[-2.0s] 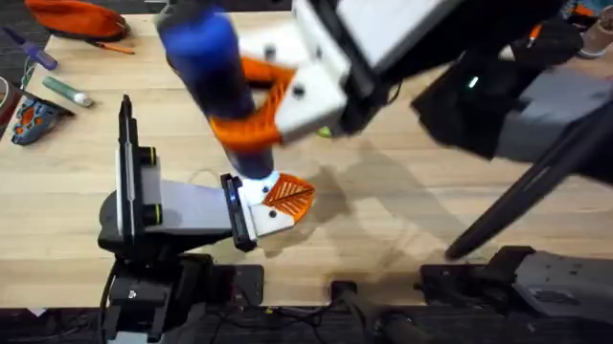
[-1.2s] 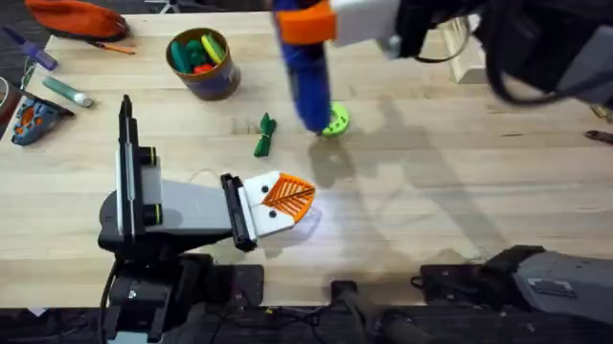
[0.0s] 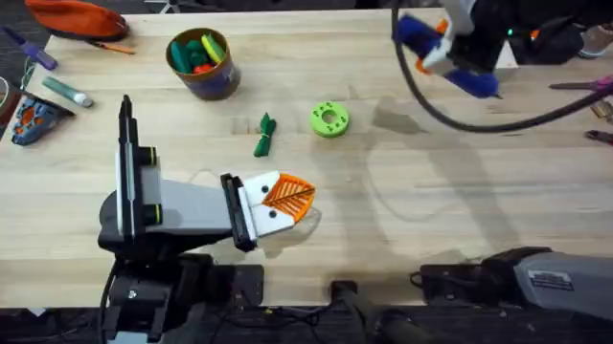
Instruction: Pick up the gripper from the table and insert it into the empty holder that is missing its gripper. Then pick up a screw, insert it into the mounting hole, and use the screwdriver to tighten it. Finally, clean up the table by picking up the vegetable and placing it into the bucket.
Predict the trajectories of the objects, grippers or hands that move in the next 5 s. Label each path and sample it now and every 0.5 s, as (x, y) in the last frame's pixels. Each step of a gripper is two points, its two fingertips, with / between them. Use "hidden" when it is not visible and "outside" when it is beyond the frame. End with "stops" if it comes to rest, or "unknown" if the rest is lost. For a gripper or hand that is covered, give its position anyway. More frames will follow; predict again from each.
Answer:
blue electric screwdriver: (447, 58) (448, 97) (431, 111) (418, 121) stops
right gripper: (420, 69)/(442, 28) (424, 112)/(429, 80) (411, 127)/(415, 99) (400, 134)/(401, 106) (400, 140)/(398, 103) (399, 145)/(396, 99) (407, 60)/(421, 30) (410, 49)/(441, 32) (427, 69)/(471, 66) (467, 63)/(522, 72) (462, 71)/(510, 92)

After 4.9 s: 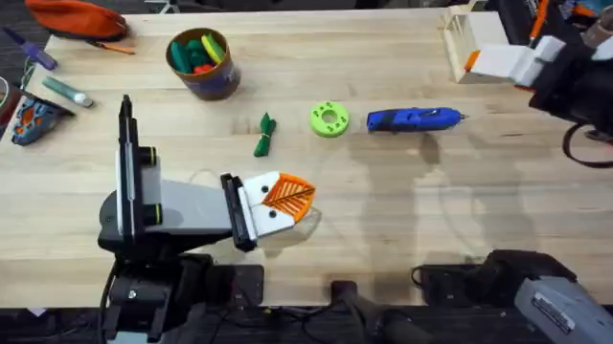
left gripper: (315, 188)/(315, 191) (315, 188)/(315, 191) (315, 188)/(315, 191) (302, 170)/(314, 185) (283, 144)/(311, 176) (258, 119)/(305, 163) (234, 82)/(274, 100) (233, 106)/(280, 119) (236, 130)/(287, 143) (243, 139)/(286, 148) (253, 135)/(272, 140)
right gripper: (466, 68)/(515, 87) (451, 81)/(494, 105) (430, 104)/(474, 122) (427, 112)/(461, 123) (431, 111)/(452, 119) (435, 111)/(443, 116) stops

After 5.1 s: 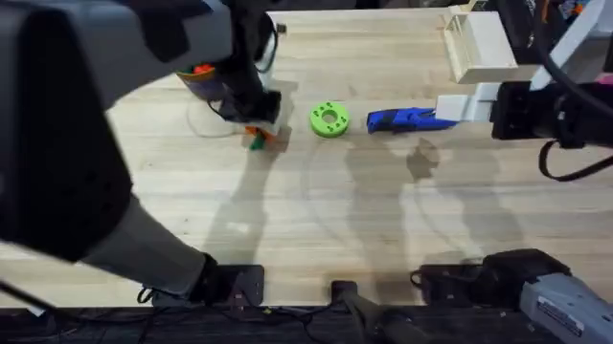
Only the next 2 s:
green toy vegetable bundle: (261, 129) (191, 32) (193, 37) (198, 47) (198, 48)
left gripper: (256, 133)/(267, 137) (185, 28)/(195, 30) (187, 33)/(198, 34) (173, 40)/(221, 42) (142, 13)/(209, 12)

